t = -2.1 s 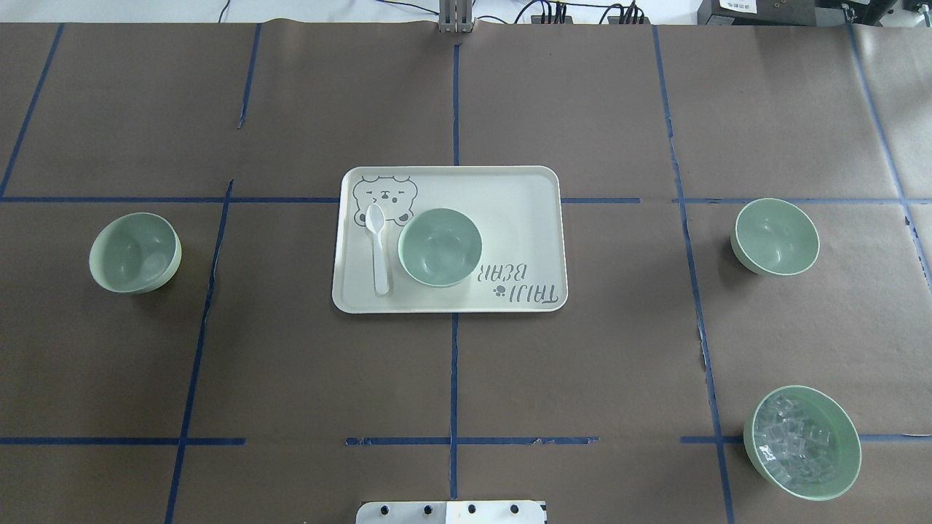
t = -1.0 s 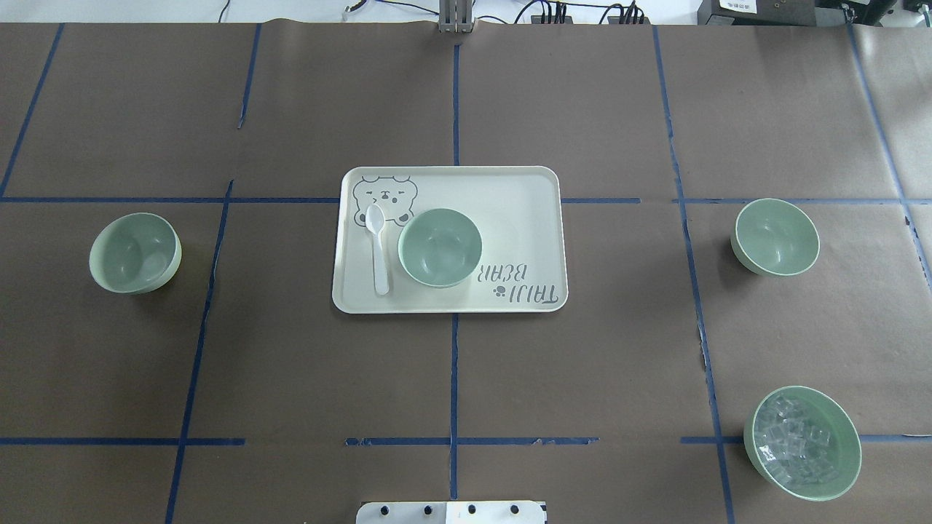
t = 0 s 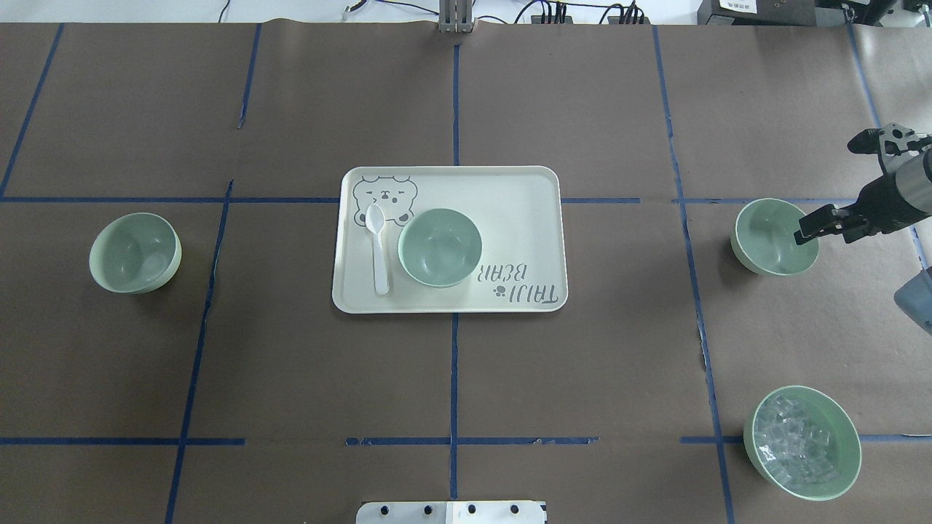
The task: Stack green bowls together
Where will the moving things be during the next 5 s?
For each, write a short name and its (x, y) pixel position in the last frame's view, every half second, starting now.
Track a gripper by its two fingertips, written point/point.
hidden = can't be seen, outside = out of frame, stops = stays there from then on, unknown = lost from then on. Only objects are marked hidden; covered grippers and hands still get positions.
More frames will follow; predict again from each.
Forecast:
empty green bowl: (775, 237) (769, 234) (737, 219) (622, 207) (497, 217) (451, 229) (435, 233) (434, 234) (436, 237) stops
robot's right gripper: (796, 238)/(842, 237) (788, 234)/(809, 235) (774, 225)/(777, 225) (656, 215)/(658, 216) (517, 240)/(519, 242) (476, 248)/(478, 249) (473, 251)/(475, 252) (473, 251)/(475, 252) (473, 252)/(476, 253) (454, 235)/(485, 251) (491, 199)/(541, 227)

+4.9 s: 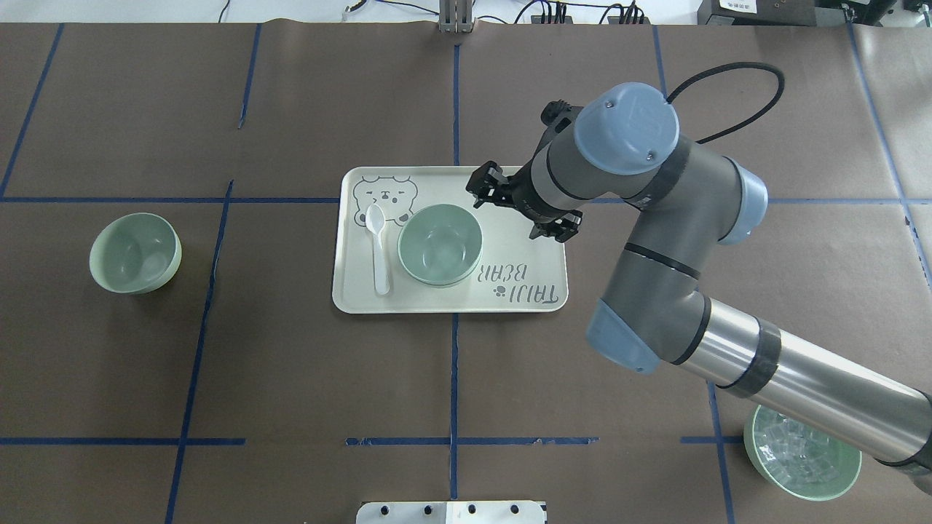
empty green bowl: (135, 253) (135, 253) (135, 253) (133, 253) (176, 221) (334, 214) (418, 221) (432, 220) (434, 220) (437, 226) (438, 232)
robot's left gripper: outside (18, 229)/(67, 234) (68, 248)/(110, 254) (97, 262)/(113, 264) (136, 238)/(138, 238) (300, 227)/(303, 227) (392, 244)/(395, 243) (396, 238)/(398, 237) (398, 239)/(401, 238) (401, 245)/(404, 244) (391, 256)/(422, 245)
robot's right gripper: (479, 203)/(529, 231) (544, 192)/(595, 218) (583, 197)/(635, 218) (602, 199)/(654, 216) (613, 192)/(666, 209) (663, 186)/(715, 196) (675, 185)/(728, 194) stops

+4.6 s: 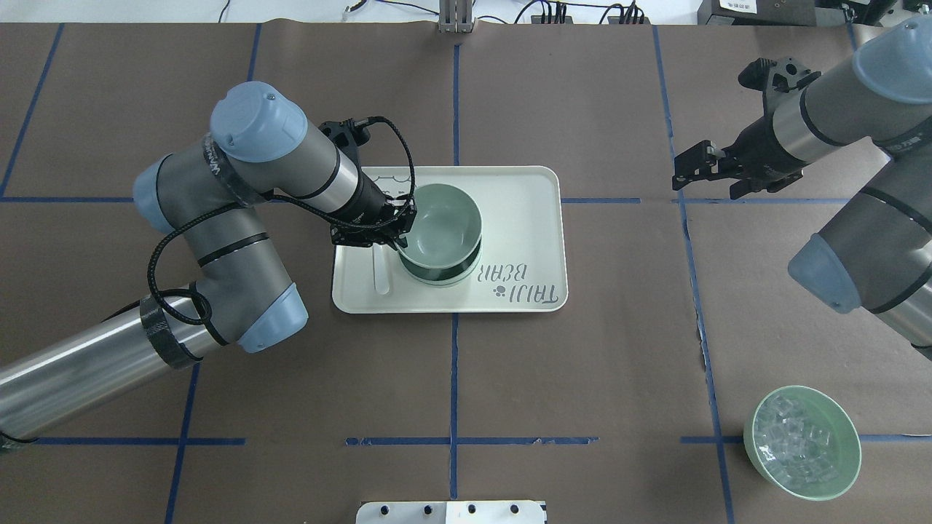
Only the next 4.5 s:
robot's left gripper: (401, 246)/(404, 245) (383, 257)/(427, 242) (285, 220)/(336, 212) (59, 175)/(108, 189) outside outside outside outside outside outside
robot's right gripper: (674, 185)/(727, 193) (677, 184)/(730, 192) (746, 156)/(799, 161) (897, 132)/outside outside outside outside outside outside outside

